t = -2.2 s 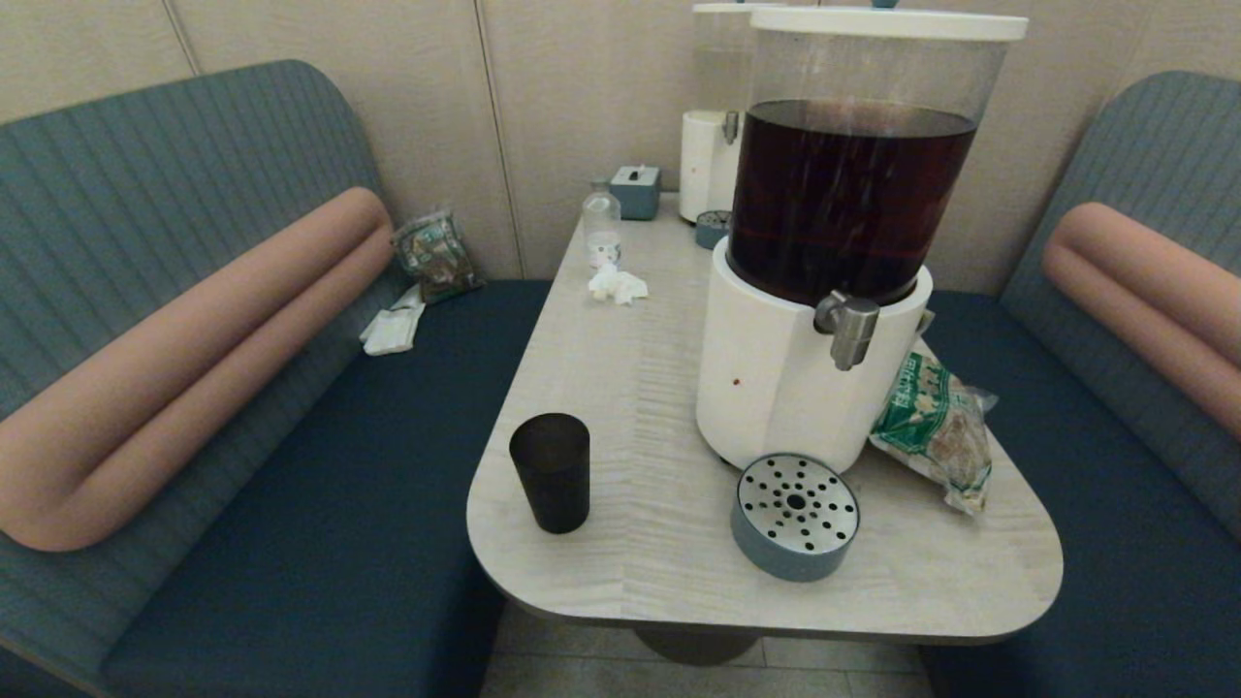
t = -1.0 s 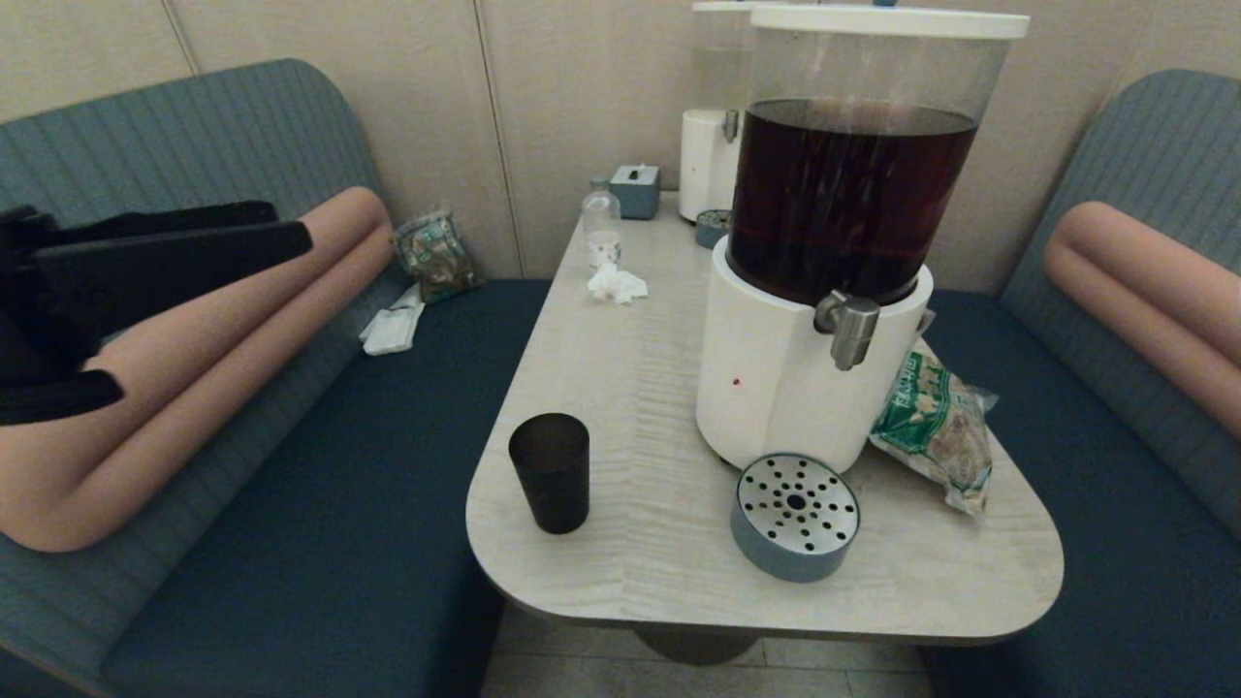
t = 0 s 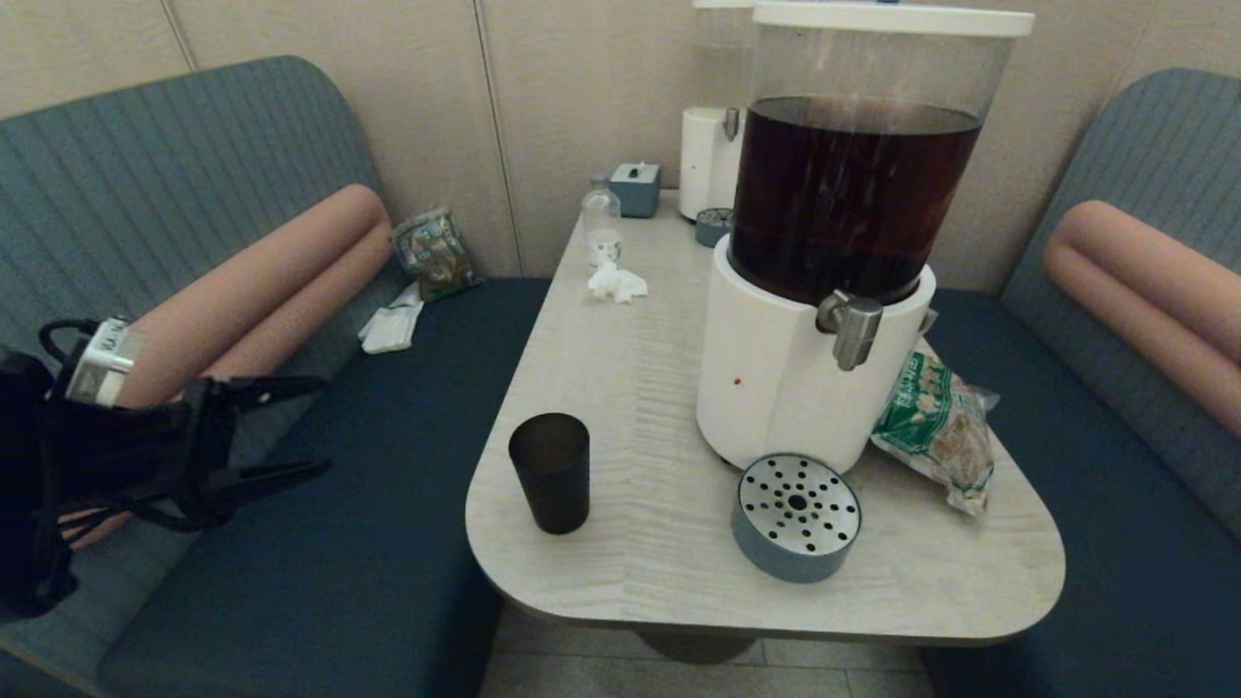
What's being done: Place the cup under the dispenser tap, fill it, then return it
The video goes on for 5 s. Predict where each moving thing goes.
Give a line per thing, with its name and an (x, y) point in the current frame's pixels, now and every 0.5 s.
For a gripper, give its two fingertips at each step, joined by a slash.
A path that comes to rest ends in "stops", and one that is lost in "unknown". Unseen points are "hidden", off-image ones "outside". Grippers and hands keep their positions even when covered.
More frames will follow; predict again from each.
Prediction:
black cup: (553, 471) (553, 471) (553, 471) (553, 471) (553, 471) (554, 471) (560, 468) (589, 448) (691, 401) (766, 410) (782, 440)
robot's left gripper: (324, 380)/(321, 456) (409, 438)/(396, 503) (478, 427)/(463, 494) (529, 432)/(511, 503) (559, 435)/(548, 505) (573, 427)/(572, 493) (578, 443)/(576, 483) (608, 426)/(609, 465) (707, 347)/(721, 386) (786, 379)/(804, 420) (795, 412)/(813, 452)

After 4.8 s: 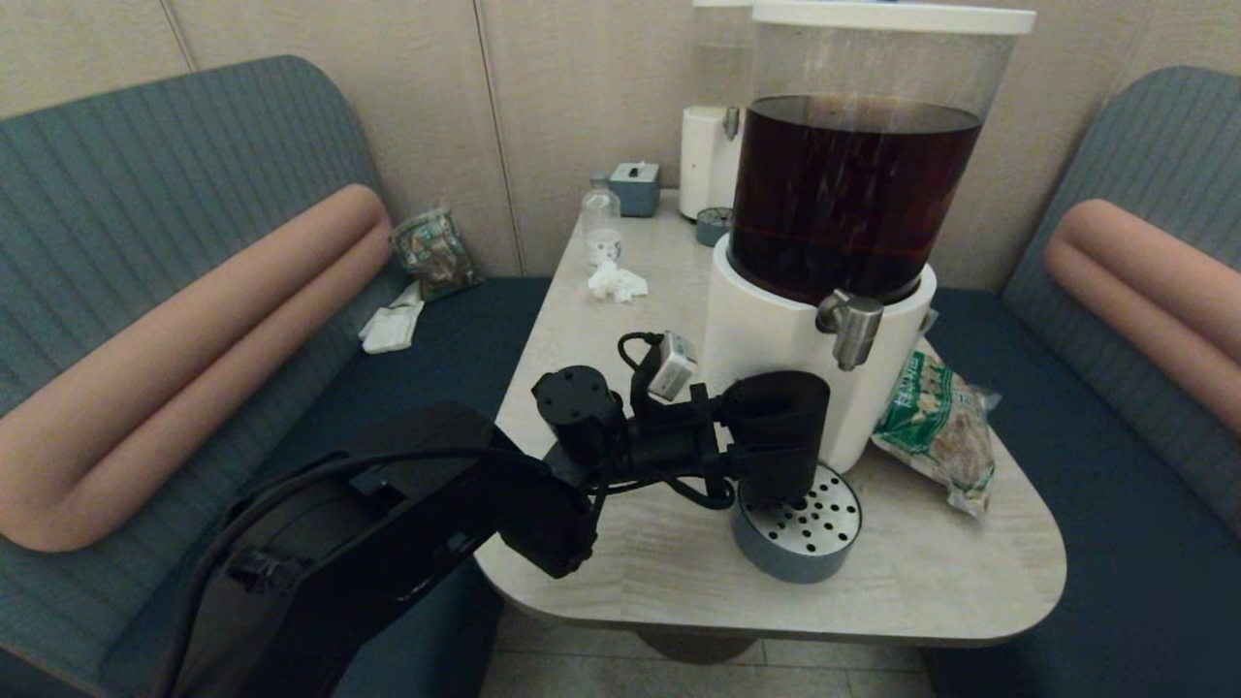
black cup: (779, 434) (785, 449) (802, 457) stops
robot's left gripper: (793, 402)/(811, 442) (796, 417)/(814, 458) (800, 423)/(823, 476) (804, 425)/(833, 493) (795, 447)/(826, 525) (776, 423)/(807, 500) (767, 406)/(796, 480) (767, 408)/(797, 481) (755, 420)/(785, 495) (744, 426)/(773, 507) (676, 416)/(697, 490)

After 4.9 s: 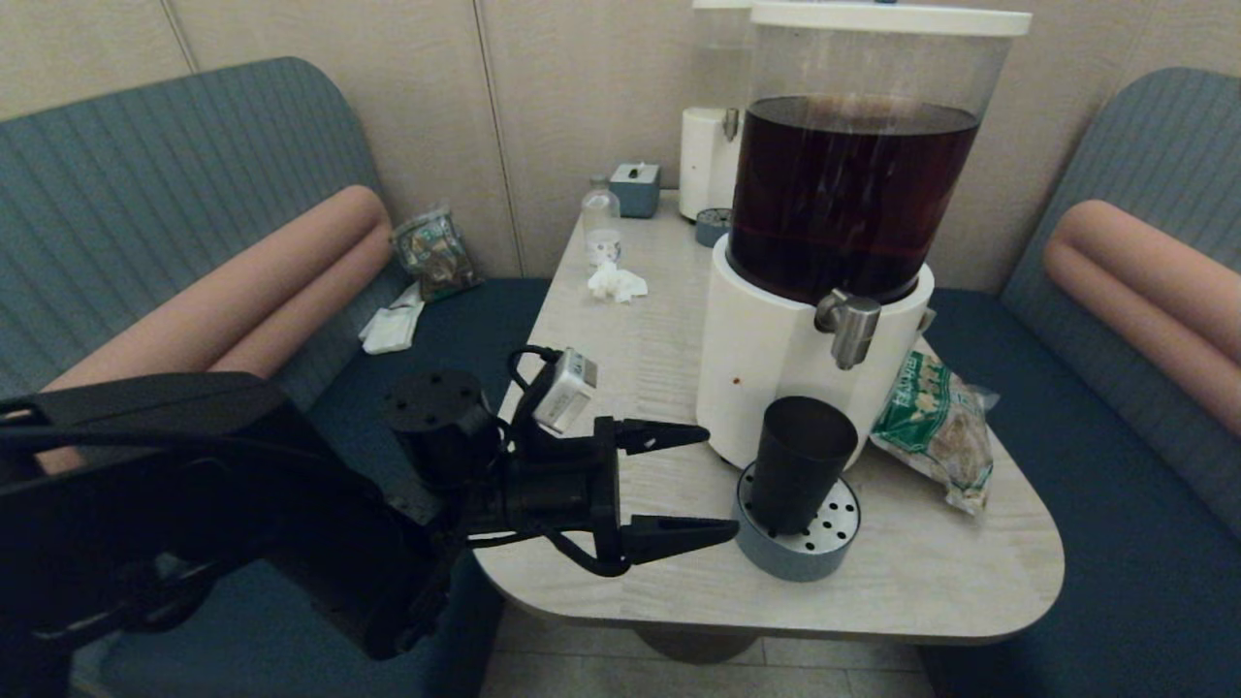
robot's left gripper: (703, 429)/(730, 516) (535, 301)/(547, 333) outside outside outside outside stops
robot's right gripper: outside outside outside outside outside outside outside outside outside (1099, 317)/(1102, 316) (961, 269)/(964, 269)

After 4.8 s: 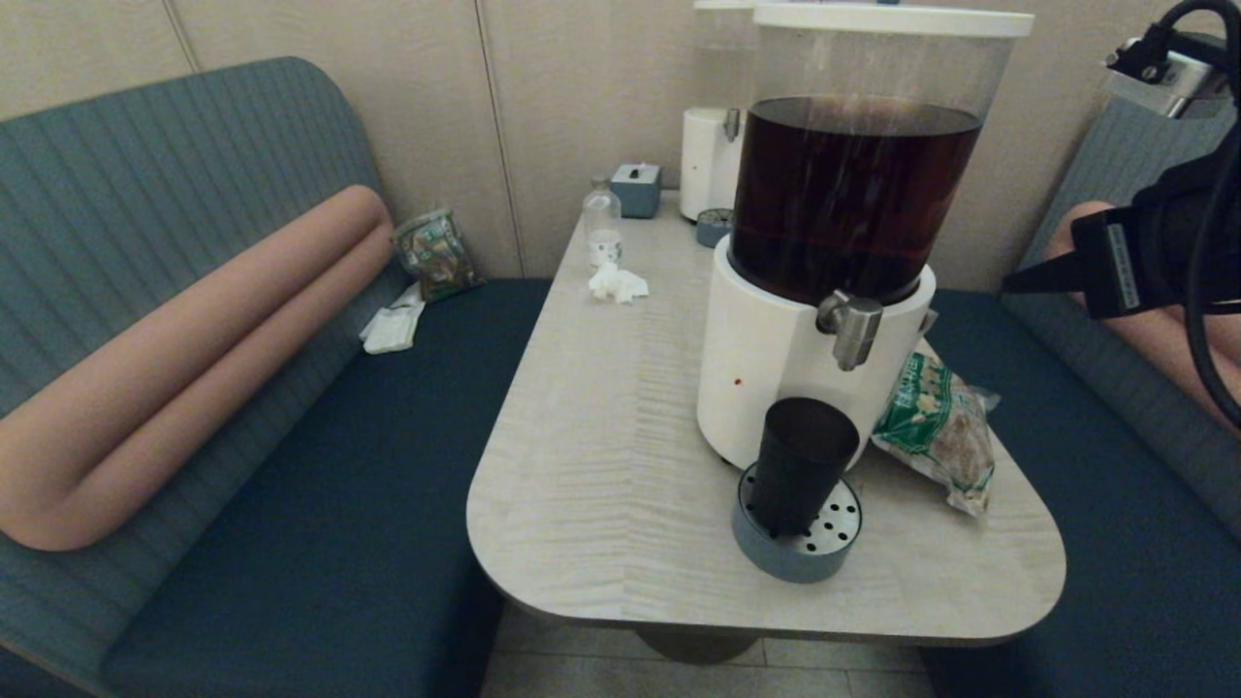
robot's right gripper: (1004, 277)/(1006, 276) (915, 268)/(917, 268) (893, 282)/(895, 282) (866, 280)/(868, 280) (845, 287)/(847, 287) (838, 289)/(840, 289) (826, 296)/(828, 296) (823, 299)/(825, 300) (821, 303)/(822, 303) (823, 303)/(824, 303) (845, 285)/(846, 286)

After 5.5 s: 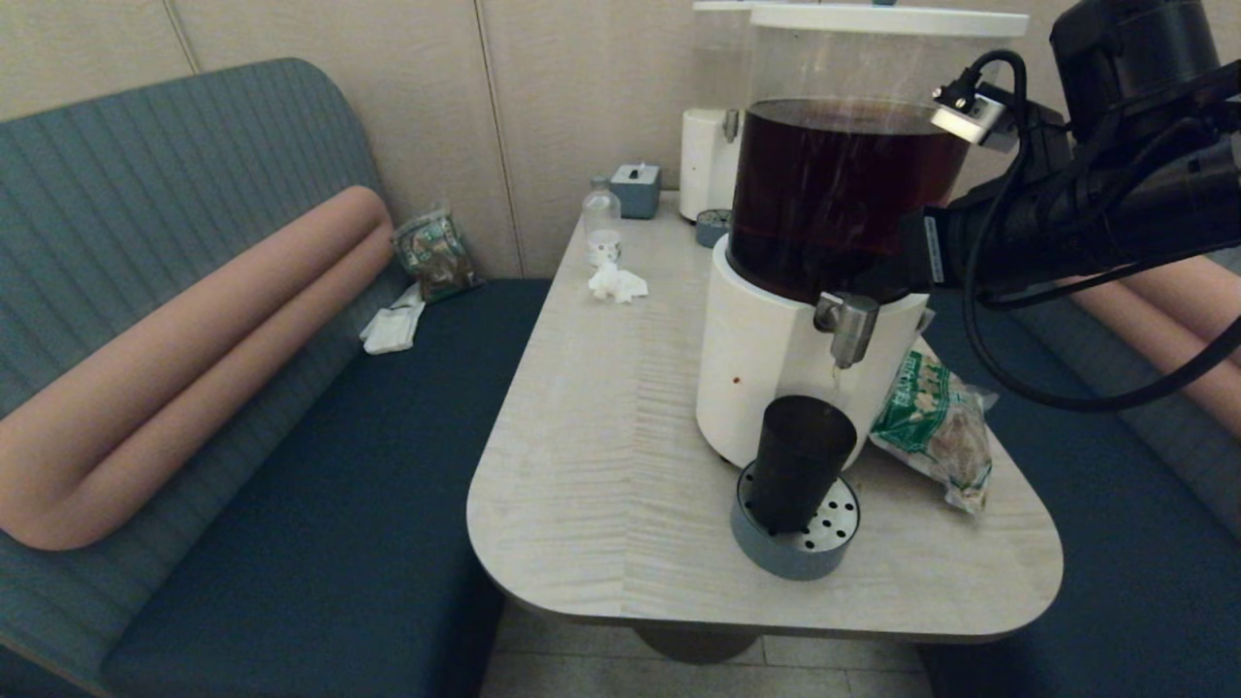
robot's right gripper: (857, 276)/(859, 276) (890, 268)/(892, 268) (1040, 279)/(1042, 279) (1154, 246)/(1155, 246) outside outside outside (932, 173)/(935, 173) (835, 241)/(838, 242) (837, 272)/(839, 272) (813, 291)/(816, 291)

